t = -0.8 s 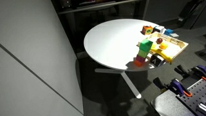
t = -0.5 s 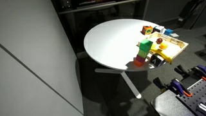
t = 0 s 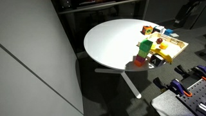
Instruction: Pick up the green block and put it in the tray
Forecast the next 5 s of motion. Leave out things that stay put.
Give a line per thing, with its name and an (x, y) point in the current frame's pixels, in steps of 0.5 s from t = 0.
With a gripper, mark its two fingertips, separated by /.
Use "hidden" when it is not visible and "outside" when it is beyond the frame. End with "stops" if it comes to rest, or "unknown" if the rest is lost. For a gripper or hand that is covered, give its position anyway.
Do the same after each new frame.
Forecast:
green block: (146, 45) (146, 45) (146, 45) (146, 45) (146, 45) (146, 45) (151, 42) (162, 37) (174, 37) (176, 42) (178, 46)
black robot gripper: (175, 26)/(178, 25) (162, 30)/(165, 28) (151, 34)/(154, 32) (146, 39)/(149, 37) (144, 44)/(148, 41) (145, 44)/(148, 41) (150, 40)/(153, 38) (162, 36)/(164, 34) (173, 34)/(176, 32) (173, 30)/(178, 29) (173, 27)/(180, 27)

